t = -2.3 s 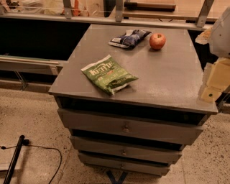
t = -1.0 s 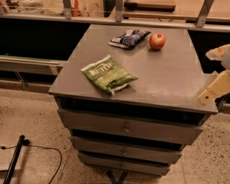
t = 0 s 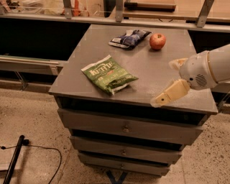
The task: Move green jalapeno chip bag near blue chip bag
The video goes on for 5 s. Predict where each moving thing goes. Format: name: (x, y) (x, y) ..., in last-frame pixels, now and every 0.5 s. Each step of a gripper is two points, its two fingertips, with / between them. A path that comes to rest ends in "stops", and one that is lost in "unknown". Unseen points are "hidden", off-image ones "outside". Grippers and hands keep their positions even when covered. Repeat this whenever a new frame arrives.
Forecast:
green jalapeno chip bag: (108, 75) (108, 75) (108, 75) (108, 75) (108, 75) (108, 75) (106, 74) (107, 72) (107, 70) stops
robot gripper: (152, 103)/(170, 64) (142, 99)/(161, 66) (132, 94)/(152, 68) (122, 96)/(147, 68) (117, 96)/(144, 67) (114, 94)/(138, 69) (114, 87)/(127, 74) (119, 83)/(126, 77) (121, 80)/(126, 77) stops

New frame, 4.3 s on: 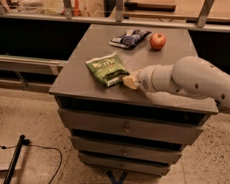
green jalapeno chip bag: (107, 69) (108, 69) (108, 69) (108, 69) (108, 69) (108, 69) (108, 69) (108, 69) (108, 69) (108, 69) (111, 66)
robot gripper: (121, 78)/(126, 76) (122, 78)/(126, 76) (122, 78)/(126, 76) (122, 78)/(126, 76) (122, 78)/(126, 76) (122, 78)/(126, 76) (122, 78)/(126, 76) (122, 78)/(126, 76) (122, 78)/(126, 76) (122, 78)/(126, 76) (125, 72)/(129, 69)

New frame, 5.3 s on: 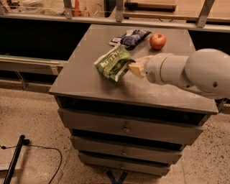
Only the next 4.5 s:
green jalapeno chip bag: (114, 63) (117, 50) (118, 54) (122, 57) (128, 56) (133, 55) (134, 51) (134, 50) (130, 49) (132, 61)
robot gripper: (128, 65)/(132, 61) (131, 46)/(136, 41) (131, 50)/(135, 45) (133, 55)/(137, 50) (137, 54)/(142, 50) (141, 54)/(146, 51) (141, 51)/(146, 47) (140, 51)/(145, 47) (135, 52)/(152, 48) (127, 61)/(175, 52)

